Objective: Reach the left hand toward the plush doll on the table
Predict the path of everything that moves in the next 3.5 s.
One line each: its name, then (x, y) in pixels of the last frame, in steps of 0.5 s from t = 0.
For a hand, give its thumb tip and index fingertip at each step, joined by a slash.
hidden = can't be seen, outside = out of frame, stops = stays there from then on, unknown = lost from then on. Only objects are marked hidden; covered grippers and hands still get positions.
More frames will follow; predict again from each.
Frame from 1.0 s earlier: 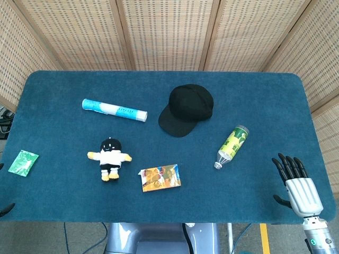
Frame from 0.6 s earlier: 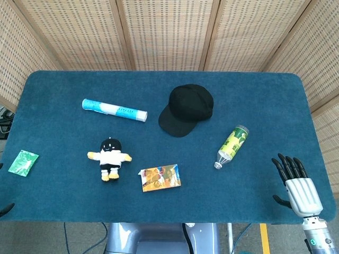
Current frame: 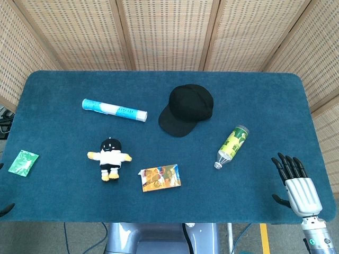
left robot hand: (14, 204)/(3, 164) (14, 200)/(2, 160) (35, 175)/(36, 151) (59, 165)/(61, 146) (77, 162)/(79, 148) (86, 162)/(88, 148) (91, 162)/(92, 150) (94, 161)/(94, 152)

